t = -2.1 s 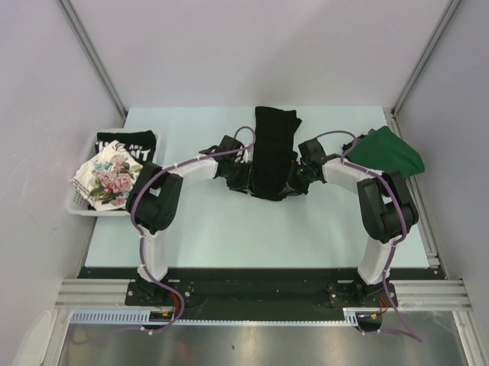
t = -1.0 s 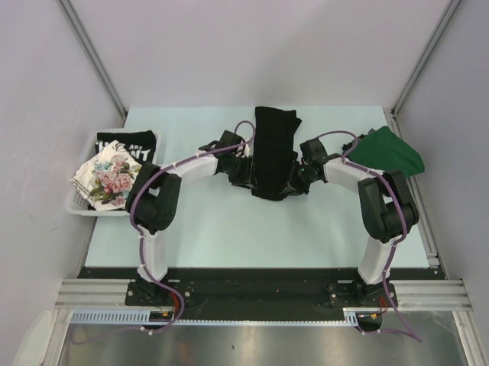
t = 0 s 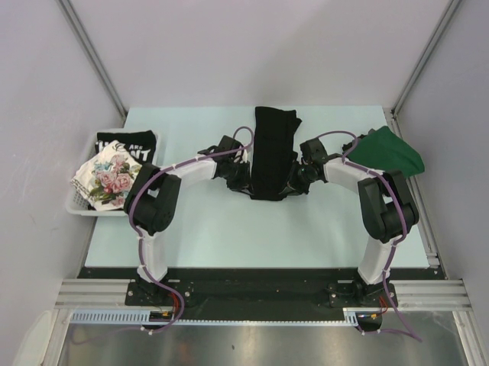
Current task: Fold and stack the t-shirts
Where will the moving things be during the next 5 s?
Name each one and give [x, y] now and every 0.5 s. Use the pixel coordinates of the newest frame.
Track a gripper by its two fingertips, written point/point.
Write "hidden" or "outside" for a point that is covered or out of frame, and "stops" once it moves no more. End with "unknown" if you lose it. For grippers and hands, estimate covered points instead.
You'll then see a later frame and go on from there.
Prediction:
black t-shirt: [274, 153] [274, 151] [277, 159] [278, 164] [282, 157] [284, 153] [285, 151] [284, 150] [284, 148] stops
robot's left gripper: [251, 193]/[253, 193] [252, 193]/[252, 193] [251, 190]/[251, 190] [249, 196]/[249, 196] [262, 162]/[262, 162] [264, 149]/[264, 149] [260, 134]/[260, 134] [257, 135]/[257, 135] [256, 131]/[256, 131] [256, 130]/[256, 130] [257, 126]/[257, 126]
robot's right gripper: [281, 193]/[282, 194] [282, 191]/[283, 192] [285, 191]/[286, 192] [286, 202]/[287, 203] [298, 173]/[299, 174] [300, 157]/[301, 157] [296, 136]/[297, 137] [292, 136]/[293, 136] [290, 132]/[291, 133] stops

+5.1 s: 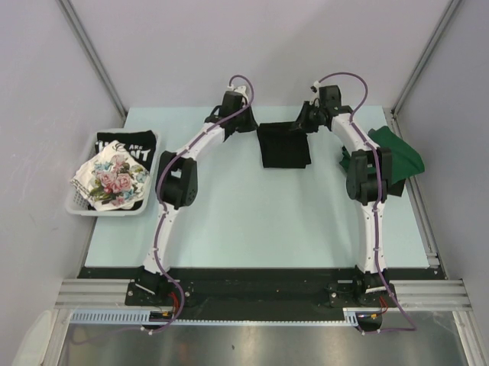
robot's left gripper: [256, 126]/[257, 126] [238, 129]/[244, 128] [236, 139]/[243, 138] [220, 135]/[229, 135] [211, 136]/[234, 136] [212, 137]/[235, 137] [206, 147]/[229, 147] [203, 151]/[227, 151] [205, 151]/[228, 152] stops
robot's right gripper: [293, 129]/[294, 130] [294, 124]/[312, 131] [277, 115]/[296, 121] [265, 145]/[282, 153] [261, 141]/[280, 148] [274, 130]/[275, 130] [282, 150]/[282, 150] [270, 160]/[270, 160] [278, 124]/[278, 124] [275, 150]/[275, 150] [270, 144]/[270, 144]

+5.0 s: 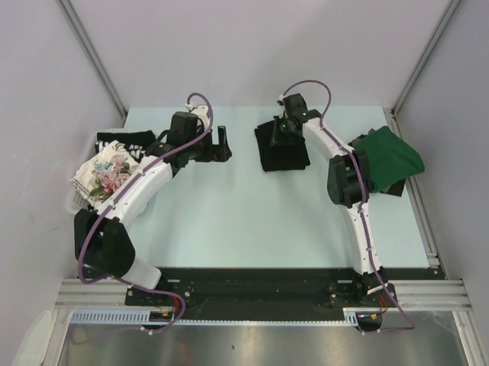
robot's right gripper: [270, 147]/[270, 147] [268, 139]/[268, 139] [266, 153]/[266, 153] [290, 125]/[290, 125] [294, 149]/[312, 159] [300, 141]/[323, 148] [307, 155]/[330, 161] [296, 156]/[315, 164] [297, 157]/[313, 165] [295, 155]/[307, 162] [295, 160]/[301, 163]

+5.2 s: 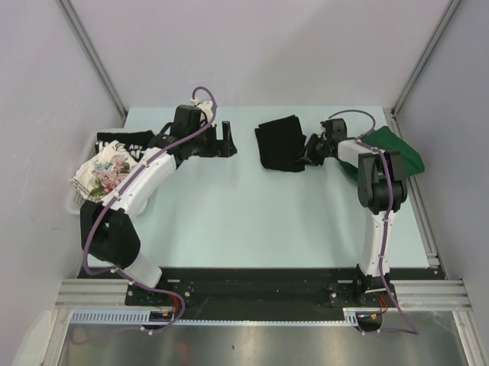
black t-shirt: [281, 145] [268, 164] [262, 176] [263, 178] [264, 178] [266, 179] [268, 179] [277, 171] [291, 158] [333, 144] [351, 143]
robot's left gripper: [214, 151]/[236, 151] [227, 142]/[248, 141] [237, 141]/[256, 138] [224, 173]/[244, 167] [229, 167]/[247, 160] [234, 169]/[249, 162] [242, 170]/[246, 168] [246, 168]/[246, 168] [279, 136]/[279, 136] [312, 126]/[312, 126] [324, 132]/[324, 132]
robot's right gripper: [296, 161]/[298, 163] [284, 173]/[285, 173] [282, 195]/[283, 195] [285, 193]/[286, 194] [286, 193]/[286, 193] [288, 192]/[289, 192] [288, 192]/[289, 192] [291, 190]/[292, 190] [306, 178]/[307, 178] [350, 155]/[351, 155] [375, 151]/[376, 151]

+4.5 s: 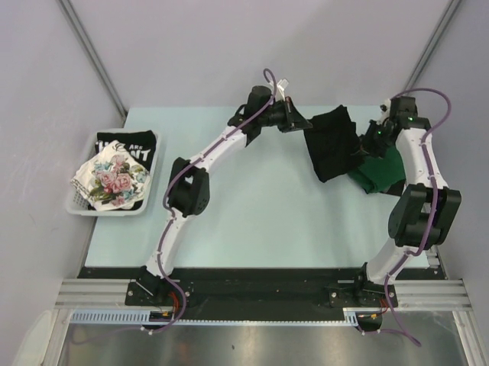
black t-shirt: [334, 143] [352, 143] [368, 140] [374, 144] [380, 147] [384, 149] [385, 154] [382, 153] [382, 151] stops
robot's left gripper: [312, 127]/[312, 127] [325, 131]/[325, 131] [337, 130]/[337, 130] [339, 142]/[339, 142] [345, 144]/[345, 144] [349, 144]/[349, 144] [354, 151]/[354, 151] [352, 150]/[352, 150] [350, 151]/[350, 151] [346, 156]/[348, 154] [333, 158]/[343, 150]
robot's right gripper: [354, 155]/[355, 155] [377, 150]/[378, 151] [394, 145]/[395, 146] [401, 147]/[401, 148] [407, 148]/[408, 148] [415, 146]/[416, 147] [417, 158]/[418, 159] [406, 154]/[407, 155] [403, 158]/[404, 158] [405, 160]/[405, 160] [399, 155]/[417, 165]

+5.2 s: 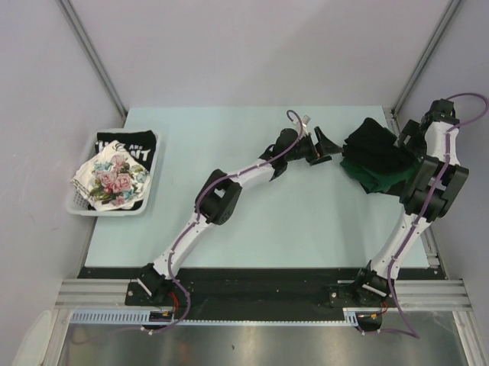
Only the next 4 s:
black t-shirt: [380, 147] [378, 148] [378, 148] [378, 151] [378, 154] stops
robot's left gripper: [332, 158]/[343, 151] [330, 157]/[340, 150] [322, 149]/[334, 143] [301, 116]/[313, 113] [292, 122]/[304, 118] [284, 116]/[297, 112] [283, 117]/[296, 114] stops
robot's right gripper: [397, 152]/[419, 164] [390, 130]/[415, 140] [387, 124]/[413, 134] [363, 152]/[387, 161] [363, 159]/[388, 168] [371, 150]/[396, 159] [377, 147]/[402, 157] [374, 155]/[397, 165] [375, 128]/[399, 138]

